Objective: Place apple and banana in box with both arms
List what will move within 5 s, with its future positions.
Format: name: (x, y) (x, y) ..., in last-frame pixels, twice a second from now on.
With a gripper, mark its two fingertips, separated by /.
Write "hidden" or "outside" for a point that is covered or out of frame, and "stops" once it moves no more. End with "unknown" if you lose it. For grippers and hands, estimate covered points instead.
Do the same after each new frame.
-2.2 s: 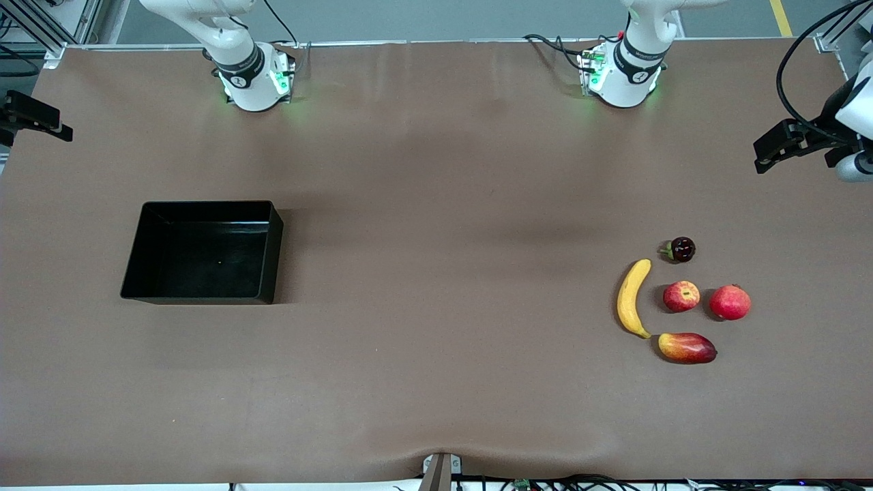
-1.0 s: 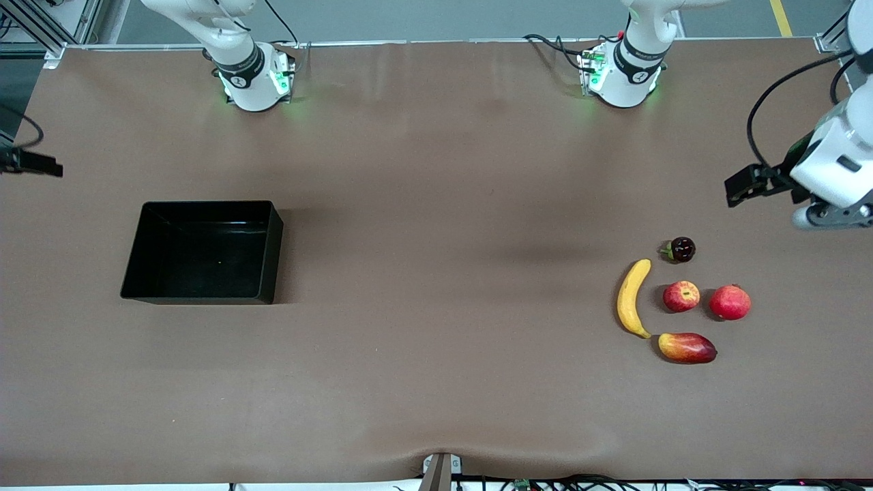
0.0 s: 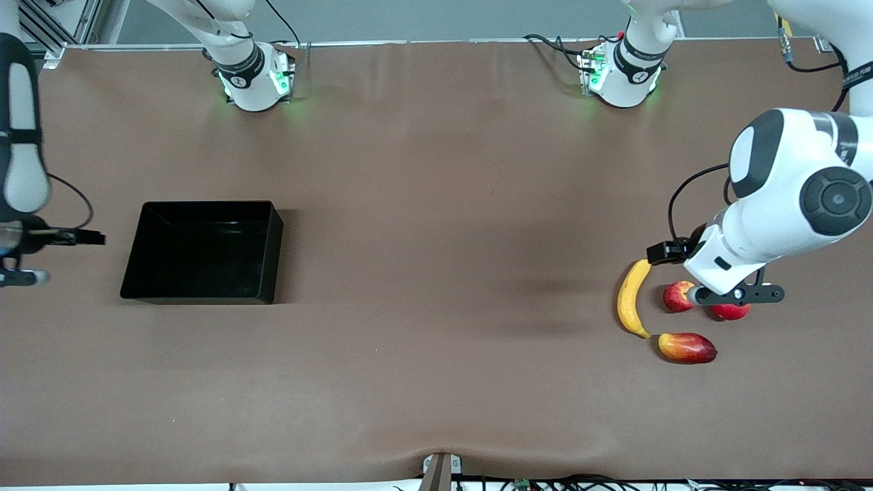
black box: (203, 252) (203, 252) (203, 252) (219, 251) (247, 249) (345, 247) (433, 249) (445, 251) stops
robot's left gripper: (654, 261)/(702, 259) (641, 266)/(689, 265) (639, 266)/(687, 266) (635, 262)/(682, 261) (629, 271)/(675, 269) (627, 269)/(673, 267) (623, 264)/(667, 262) (614, 266)/(655, 264) (613, 271)/(653, 271) (648, 283)/(689, 282) (660, 289)/(700, 288)
robot's right gripper: (58, 239)/(100, 240) (105, 250)/(142, 250) (131, 251)/(144, 251) (134, 249)/(136, 249) (157, 253)/(159, 253) (285, 247)/(287, 247) (373, 252)/(375, 251) (371, 255)/(384, 254) (253, 255)/(291, 256) (98, 241)/(143, 237) outside/(55, 183)

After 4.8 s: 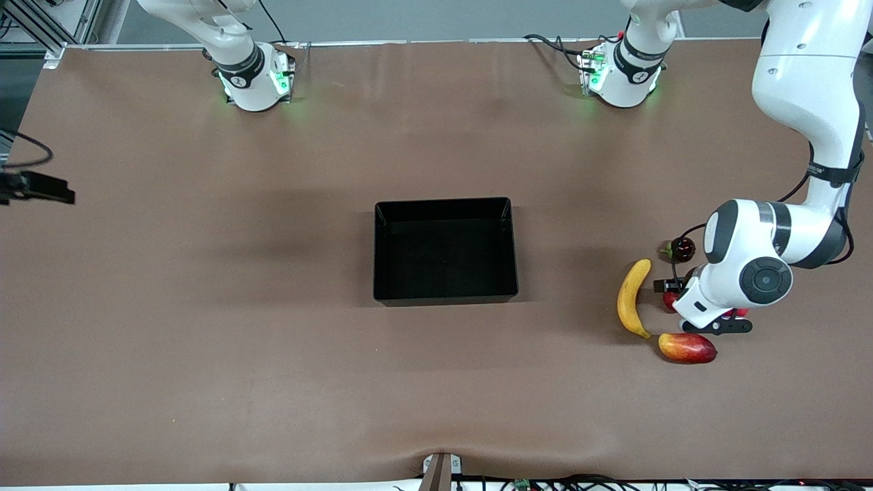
red-yellow apple: (681, 296) (681, 296) (679, 294) (659, 281) (619, 255) hidden hidden (477, 237) hidden (473, 237) (473, 237)
robot's left gripper: (663, 287)/(703, 285) (667, 295)/(706, 293) (667, 297)/(698, 296) (653, 283)/(687, 281) (573, 243)/(607, 237) (475, 225)/(504, 217) (458, 234)/(485, 226) (461, 238)/(488, 231) (456, 241)/(491, 232) (489, 264)/(528, 248) (565, 288)/(609, 273)
robot's right gripper: (11, 199)/(72, 199) outside/(42, 158) outside/(41, 138) outside/(43, 138) outside/(40, 137) outside/(36, 137) stops

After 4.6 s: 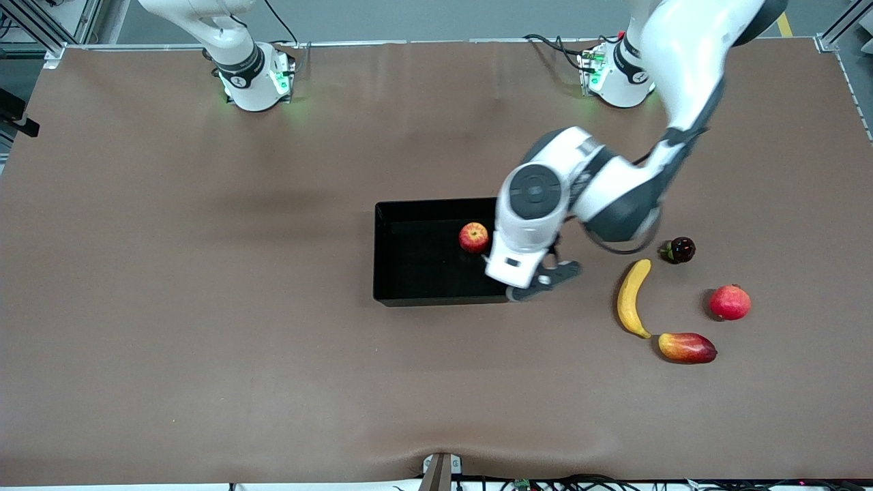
robot's left gripper: (498, 269)/(538, 252) (572, 289)/(616, 276) (597, 298)/(640, 286) (590, 299)/(631, 288) (576, 305)/(614, 294) (563, 314)/(598, 304) (563, 316)/(597, 306) (580, 312)/(617, 306) (615, 301)/(653, 301) (611, 297)/(641, 298) (620, 296)/(635, 297)

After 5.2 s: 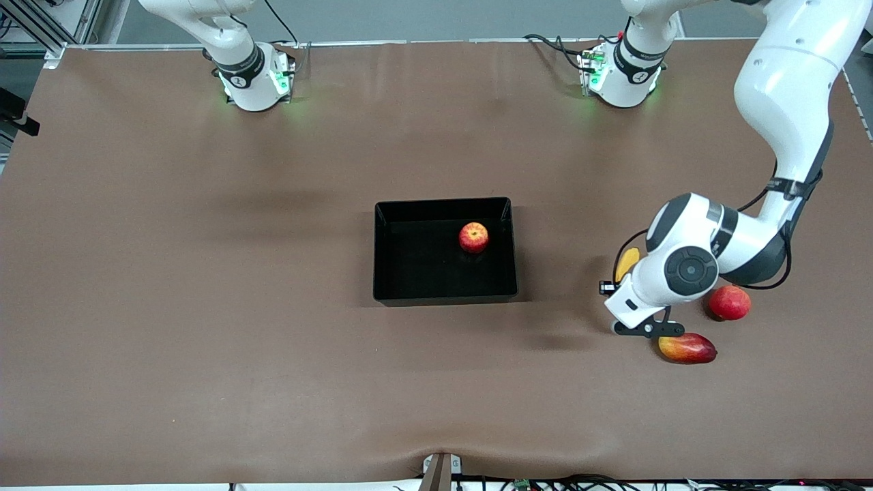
yellow banana: (626, 285) (565, 269) (504, 253) (450, 241) (434, 248) (418, 255) (421, 253) (425, 251) stops
robot's left gripper: (614, 292)/(630, 293) (579, 282)/(596, 280) (509, 263)/(525, 258) (438, 251)/(452, 243) (407, 265)/(419, 255) (407, 271)/(418, 261) (412, 262)/(423, 253) (414, 258)/(425, 250) (418, 262)/(430, 254) (419, 273)/(453, 253) (515, 272)/(557, 249)

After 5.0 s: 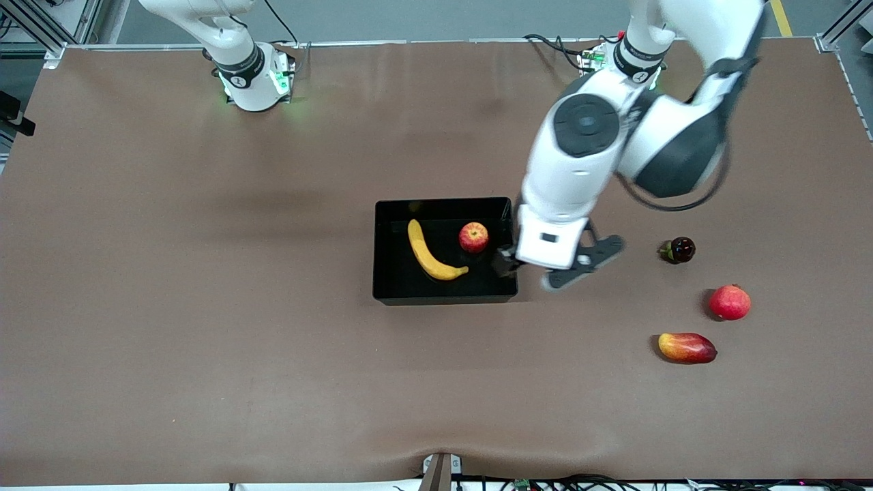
robot's left gripper: (512, 272)/(553, 249) (620, 249)/(672, 233) (693, 225)/(752, 214) (735, 215)/(795, 208) (743, 207)/(805, 201) (746, 204)/(809, 198) (748, 196)/(812, 190) (756, 170)/(819, 161) (770, 158)/(833, 148) (771, 155)/(833, 146) (764, 152)/(826, 146)

